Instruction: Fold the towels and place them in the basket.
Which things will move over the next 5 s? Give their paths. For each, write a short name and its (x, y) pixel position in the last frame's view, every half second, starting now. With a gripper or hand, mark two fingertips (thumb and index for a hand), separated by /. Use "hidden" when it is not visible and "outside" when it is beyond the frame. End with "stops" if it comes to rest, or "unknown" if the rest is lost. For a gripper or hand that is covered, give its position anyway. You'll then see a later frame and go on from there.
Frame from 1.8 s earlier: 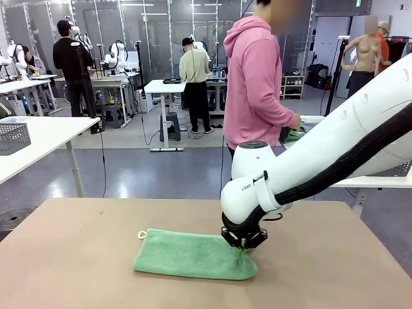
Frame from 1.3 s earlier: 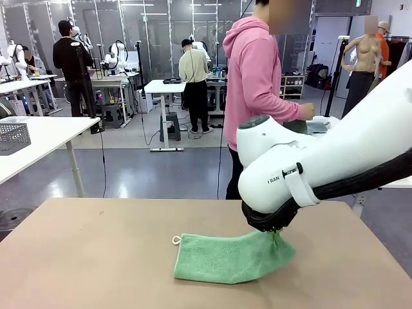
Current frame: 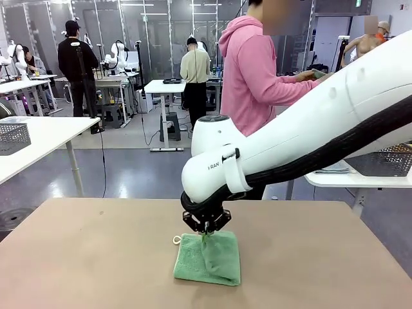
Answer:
hand on the left: (332, 74)/(337, 78) outside outside outside outside outside outside outside outside (264, 182)/(261, 189) outside
hand on the right: (313, 71)/(316, 78) outside outside outside outside outside outside (299, 113)/(307, 112) (298, 126)/(305, 125) (297, 136)/(304, 136) outside
robot's right gripper: (206, 240)/(203, 240) (207, 240)/(181, 238) (204, 237)/(175, 234) (205, 238)/(175, 234) (205, 238)/(175, 234) (205, 238)/(175, 234) (214, 233)/(184, 226) (246, 243)/(219, 228) (252, 257)/(229, 240) (246, 266)/(224, 247) (238, 263)/(217, 246)

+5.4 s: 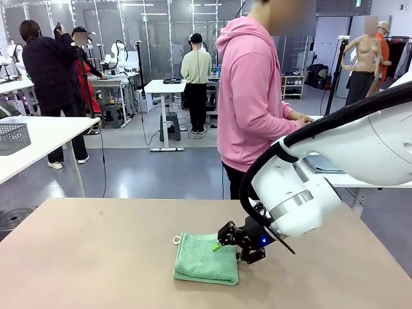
green towel: (207, 259) (199, 257) (198, 257) (208, 255) (240, 251) (299, 250) (342, 248) (348, 249) (350, 252) stops
white towel: (309, 122) (309, 122) (309, 122) (309, 122) (309, 122) (309, 122) (309, 122) (309, 121) (310, 103) (289, 88) (210, 143)
hand on the left: (308, 121)/(310, 127) outside (319, 161)/(324, 168) (295, 165)/(299, 171) (247, 168)/(250, 172) (272, 172)/(274, 174) (271, 180)/(270, 185) (257, 167)/(262, 169) (255, 153)/(256, 156) (240, 142)/(238, 148) (203, 129)/(202, 136)
hand on the right: (305, 119)/(313, 120) (299, 122)/(306, 122) outside outside outside outside outside (290, 120)/(298, 117) (300, 99)/(305, 99) (290, 72)/(293, 77) (213, 114)/(215, 120)
robot's right gripper: (222, 258)/(218, 255) (218, 257)/(213, 254) (215, 256)/(214, 255) (216, 255)/(214, 254) (253, 244)/(251, 243) (316, 244)/(314, 243) (358, 241)/(357, 240) (374, 238)/(352, 234) (382, 233)/(355, 228) stops

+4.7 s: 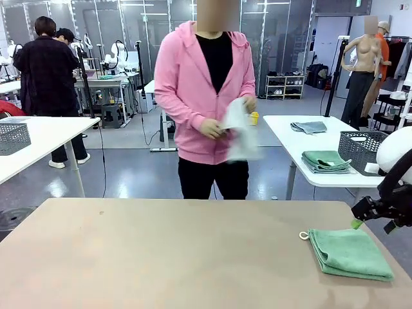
white towel: (241, 131) (190, 152) (194, 162) (199, 175) (190, 175) (177, 228) (180, 257) (183, 256) stops
hand on the left: (223, 129)/(223, 135) (191, 129)/(188, 136) (191, 135)/(191, 144) (179, 153)/(176, 159) (139, 124)/(135, 133) (119, 162)/(115, 171) (136, 206)/(135, 215) (141, 204)/(141, 215) (189, 180)/(188, 189) (232, 160)/(230, 167) (256, 150)/(252, 157)
hand on the right: (246, 102)/(247, 109) (191, 123)/(194, 127) (195, 135)/(195, 139) (220, 145)/(220, 151) (232, 120)/(236, 126) (239, 162)/(245, 170) (236, 214)/(243, 216) (242, 208)/(249, 215) (239, 183)/(246, 190) (240, 164)/(244, 170) outside
robot's right gripper: (384, 232)/(354, 226) (383, 232)/(354, 226) (387, 215)/(358, 210) outside outside outside outside outside outside outside outside

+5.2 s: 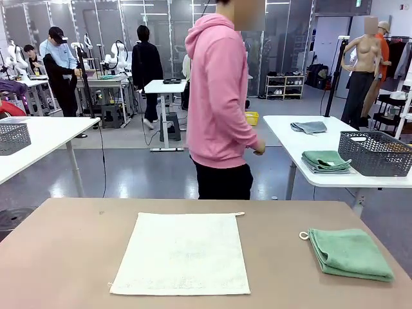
gray towel: (309, 127) hidden (309, 127) (308, 127) (299, 122) (293, 121) (292, 126) (284, 140) (302, 125) (325, 108) (310, 138)
hand on the left: (263, 147)/(258, 154) outside (303, 126)/(301, 131) (304, 123)/(302, 129) (300, 108)/(298, 115) (301, 104)/(299, 111) (309, 111)/(306, 118) (296, 136)/(292, 145) (333, 106)/(329, 115) (332, 98)/(329, 106) (306, 139)/(303, 147)
robot's left gripper: outside (20, 214)/(36, 186) (55, 249)/(70, 219) (58, 246)/(72, 216) (76, 250)/(90, 216) (102, 273)/(116, 239) (107, 292)/(119, 260) (114, 304)/(124, 271) (113, 308)/(122, 276) outside/(118, 282) outside/(119, 282)
robot's right gripper: outside (353, 176)/(360, 213) (319, 214)/(325, 252) (320, 214)/(326, 250) (294, 220)/(301, 259) (259, 239)/(267, 276) (251, 256)/(257, 291) (251, 267)/(254, 300) (249, 272)/(252, 304) (248, 276)/(250, 308) (248, 276)/(251, 308)

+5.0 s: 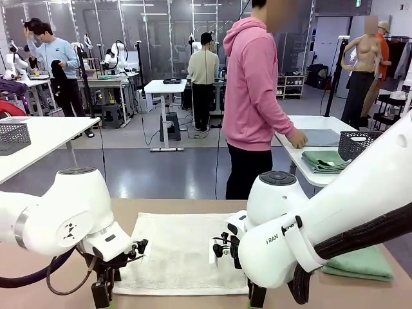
white towel: (183, 256) (183, 256) (183, 256) (183, 257) (183, 261) (182, 265) (181, 264) (181, 259) (181, 256) (181, 253) (182, 253)
gray towel: (310, 138) (308, 138) (308, 137) (311, 137) (313, 138) (315, 139) (316, 140) hidden (294, 115) hidden hidden
hand on the left: (306, 139)/(303, 147) (298, 140)/(294, 148) (308, 134)/(303, 141) (323, 129)/(319, 136) (323, 132)/(320, 138) (323, 134)/(320, 141) outside outside (290, 101)/(292, 106) outside outside
robot's left gripper: outside/(119, 282) (114, 308)/(121, 279) (118, 295)/(120, 291) (119, 297)/(121, 290) (121, 294)/(121, 292) (115, 293)/(116, 291) (112, 282)/(113, 279) (118, 248)/(118, 246) (123, 234)/(123, 232) (128, 226)/(128, 225) (131, 226)/(132, 225)
robot's right gripper: (248, 276)/(251, 308) (249, 277)/outside (248, 289)/(248, 294) (246, 284)/(246, 290) (246, 286)/(246, 288) (250, 292)/(250, 294) (248, 270)/(249, 272) (246, 251)/(246, 253) (242, 237)/(242, 238) (238, 228)/(238, 230) (238, 230)/(237, 231)

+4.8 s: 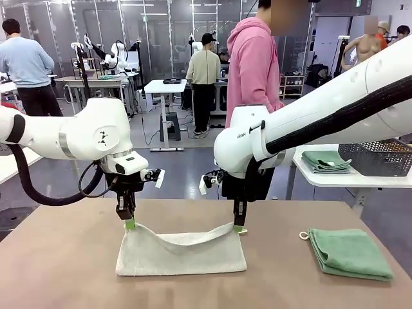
hand on the left: outside outside outside outside outside outside outside (340, 153)/(339, 162) (306, 168)/(299, 175) outside outside
robot's left gripper: (131, 226)/(131, 225) (131, 226)/(131, 225) (134, 230)/(134, 229) (135, 237)/(135, 236) (134, 235)/(134, 233) (131, 240)/(134, 224) (128, 235)/(131, 216) (127, 236)/(131, 217) (126, 229)/(128, 209) (108, 199)/(105, 184) (50, 165)/(43, 147)
robot's right gripper: (238, 229)/(238, 231) (238, 230)/(238, 231) (235, 235)/(235, 236) (234, 234)/(234, 235) (236, 233)/(235, 233) (237, 225)/(231, 234) (239, 217)/(233, 229) (240, 217)/(233, 230) (241, 217)/(232, 230) (242, 224)/(220, 231) (245, 229)/(220, 230)

